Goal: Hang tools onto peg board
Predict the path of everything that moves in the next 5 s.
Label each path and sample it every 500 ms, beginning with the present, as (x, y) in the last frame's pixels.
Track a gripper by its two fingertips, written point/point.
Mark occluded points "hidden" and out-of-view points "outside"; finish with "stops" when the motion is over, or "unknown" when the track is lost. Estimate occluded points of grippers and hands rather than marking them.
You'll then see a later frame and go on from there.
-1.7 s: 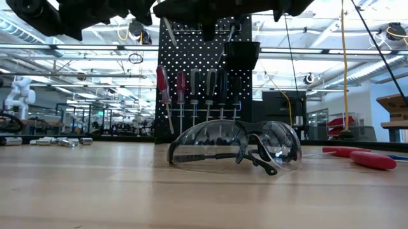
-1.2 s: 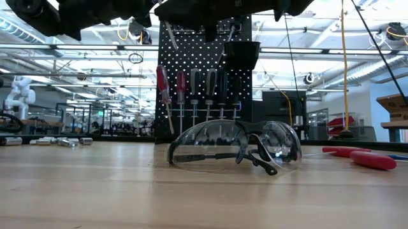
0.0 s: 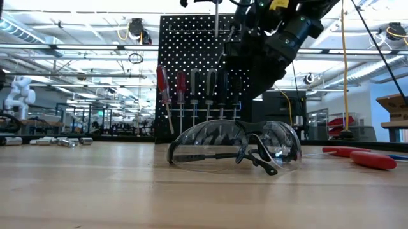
blue-handled screwdriver: (217, 11) (221, 18) (222, 24) (222, 27) stops
robot's left gripper: outside (225, 10)/(229, 7) (223, 15)/(226, 13) (224, 19)/(228, 17) (224, 25)/(230, 23) (222, 27)/(232, 23) (218, 14)/(228, 10) outside outside outside outside
robot's right gripper: (245, 98)/(243, 102) (247, 99)/(245, 102) (241, 95)/(239, 98) (240, 94)/(237, 97) (239, 94)/(237, 97) (240, 94)/(238, 98) (242, 96)/(240, 99) (246, 98)/(244, 102) (245, 98)/(246, 103) (226, 72)/(229, 81) (288, 63)/(292, 74)

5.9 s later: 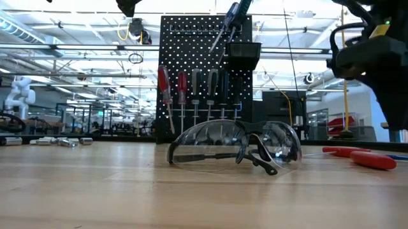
blue T-handle hex key: (398, 157) (398, 157) (393, 156) (364, 153) (347, 151) hidden hidden hidden (200, 2) hidden hidden
slim red T-handle hex key: (341, 152) (341, 152) (333, 152) (291, 152) (266, 153) stops
robot's right gripper: (400, 132)/outside (405, 149)/outside outside outside (373, 134)/(373, 134) outside outside outside outside outside (282, 38)/(282, 39)

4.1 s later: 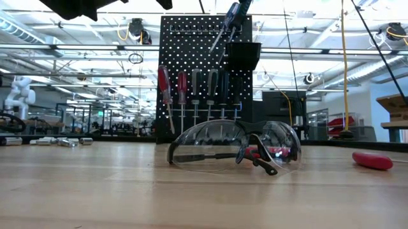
blue T-handle hex key: (200, 2) hidden hidden hidden hidden hidden hidden hidden (212, 2) (222, 2) (224, 2)
robot's left gripper: outside outside outside (216, 20)/(216, 20) (222, 18)/(222, 18) outside outside outside outside outside outside
robot's right gripper: outside outside (286, 43)/(286, 43) (295, 48)/(296, 48) (289, 42)/(290, 43) outside outside outside outside outside outside

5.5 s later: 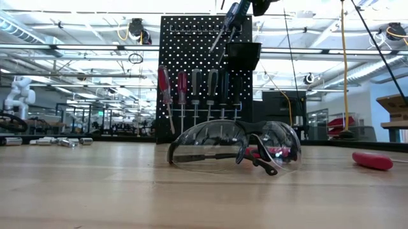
blue T-handle hex key: (224, 2) hidden hidden hidden hidden hidden (212, 9) (212, 16) (212, 20) (213, 24) (213, 27)
robot's left gripper: outside outside outside outside outside (209, 21)/(209, 21) (210, 33)/(210, 33) (209, 37)/(209, 37) (208, 41)/(208, 41) (207, 53)/(210, 53) (205, 52)/(211, 53)
robot's right gripper: outside outside outside outside (247, 10)/(249, 12) (261, 9)/(263, 12) (262, 11)/(263, 14) stops

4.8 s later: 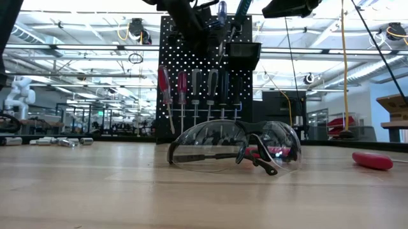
robot's left gripper: (205, 54)/(209, 54) (195, 46)/(204, 48) (181, 24)/(188, 25) (132, 12)/(137, 15) (148, 12)/outside (178, 25)/(172, 16) (179, 39)/(174, 32) (177, 42)/(171, 33) (178, 31)/(170, 21) outside outside
robot's right gripper: (262, 12)/(264, 16) (262, 12)/(264, 16) (264, 17)/(265, 20) (264, 14)/(264, 19) (244, 36)/(243, 45) (353, 127)/(347, 133) (399, 138)/(384, 140) outside (367, 127)/(367, 127) outside outside

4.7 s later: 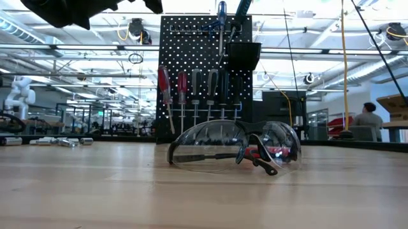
red T-handle hex key: hidden hidden hidden (211, 3) (202, 7) (196, 11) (194, 18) (192, 22) (192, 22) (193, 21) (193, 27)
robot's left gripper: outside outside outside outside outside (197, 15)/(198, 15) (201, 30)/(201, 30) (199, 39)/(199, 39) (200, 38)/(200, 38) (201, 38)/(201, 38) (199, 45)/(199, 45)
robot's right gripper: outside outside outside outside outside outside/(256, 3) (257, 8)/(256, 14) (258, 10)/(256, 15) (255, 13)/(254, 18) stops

